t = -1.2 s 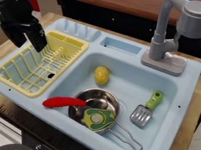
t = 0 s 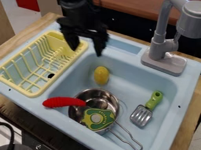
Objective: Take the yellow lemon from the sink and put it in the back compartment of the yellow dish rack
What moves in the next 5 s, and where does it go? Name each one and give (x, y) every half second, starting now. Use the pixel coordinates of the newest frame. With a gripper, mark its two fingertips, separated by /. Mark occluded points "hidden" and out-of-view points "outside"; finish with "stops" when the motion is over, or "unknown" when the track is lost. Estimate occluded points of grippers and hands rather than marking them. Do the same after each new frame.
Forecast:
yellow lemon: (101, 75) (101, 75) (101, 75) (102, 76) (102, 76) (101, 74) (92, 55) (77, 31) (67, 25) (67, 30) (68, 36)
black robot gripper: (74, 50)/(99, 56) (88, 61)/(112, 68) (90, 70)/(114, 78) (91, 75)/(113, 83) (92, 80)/(111, 87) (92, 80)/(108, 87) (82, 63)/(100, 67) (66, 40)/(86, 43) (56, 33)/(76, 36) (57, 38)/(77, 41) (57, 43)/(78, 46)

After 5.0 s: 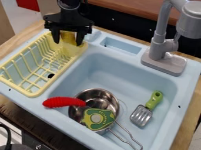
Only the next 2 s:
black robot gripper: (57, 43)/(78, 46) (55, 44)/(80, 46) (58, 40)/(84, 42) (55, 36)/(82, 38) (46, 37)/(74, 39)

